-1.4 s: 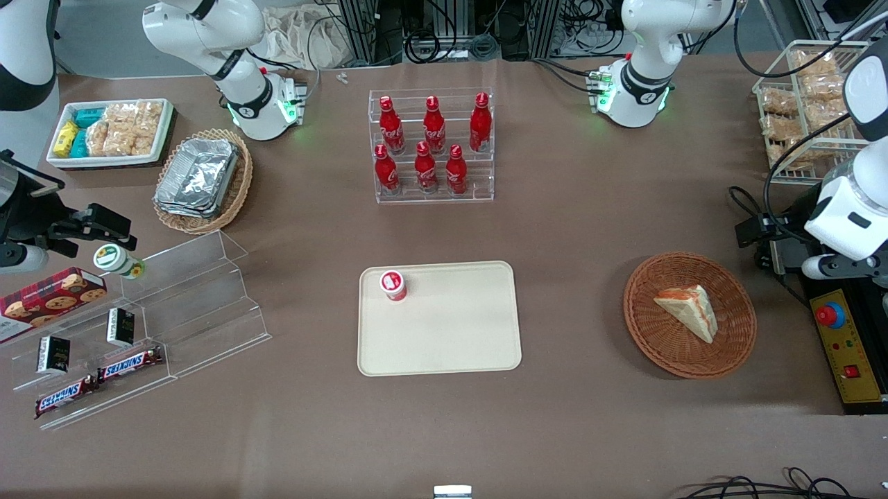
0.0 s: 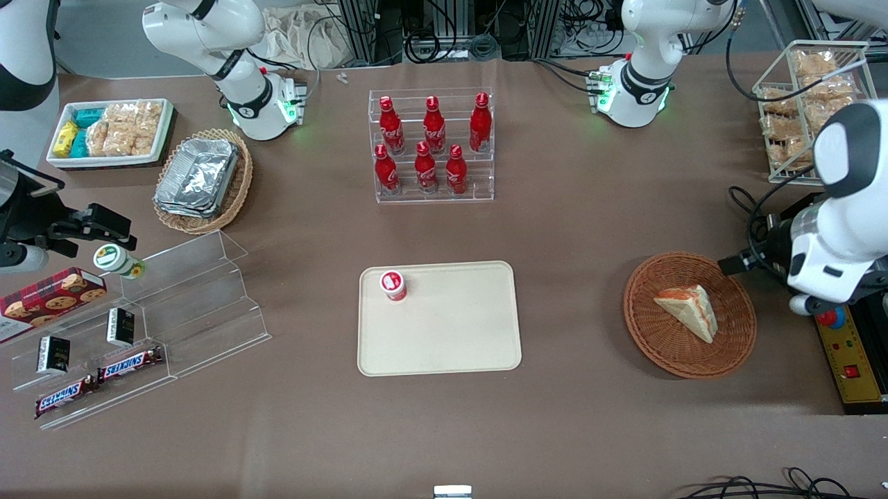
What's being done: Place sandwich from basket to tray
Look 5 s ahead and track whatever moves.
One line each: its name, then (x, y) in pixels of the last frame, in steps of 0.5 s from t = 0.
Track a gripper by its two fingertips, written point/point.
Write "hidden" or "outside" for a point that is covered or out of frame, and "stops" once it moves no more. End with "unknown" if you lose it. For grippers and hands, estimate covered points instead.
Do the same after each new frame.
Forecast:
triangular sandwich: (690, 310) (690, 310) (690, 310) (690, 310) (690, 310) (690, 310) (691, 306) (694, 300) (706, 295) (645, 292) (581, 296)
gripper: (723, 270)/(767, 252) (704, 295)/(739, 273) (690, 299)/(721, 277) (686, 303)/(715, 282) (683, 308)/(711, 286) (681, 307)/(708, 285) (686, 303)/(701, 290) (689, 294)/(695, 289) (709, 289)/(716, 286) (654, 276)/(663, 274) (548, 271)/(556, 270)

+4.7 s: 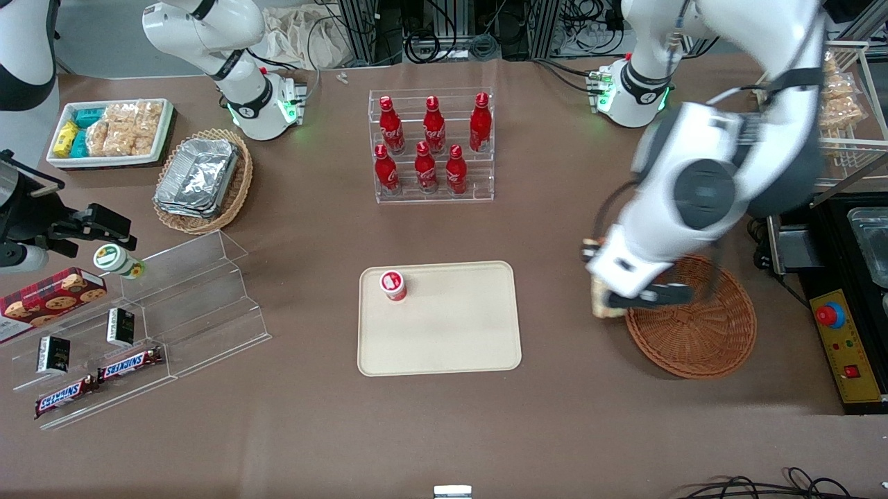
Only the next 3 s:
triangular sandwich: (608, 290) (566, 299) (524, 308) (493, 315) stops
gripper: (602, 265)/(611, 264) (530, 281)/(538, 281) (495, 300)/(502, 300) (490, 305)/(500, 305) (475, 312)/(512, 311) (519, 316)/(561, 311) (593, 273)/(637, 264)

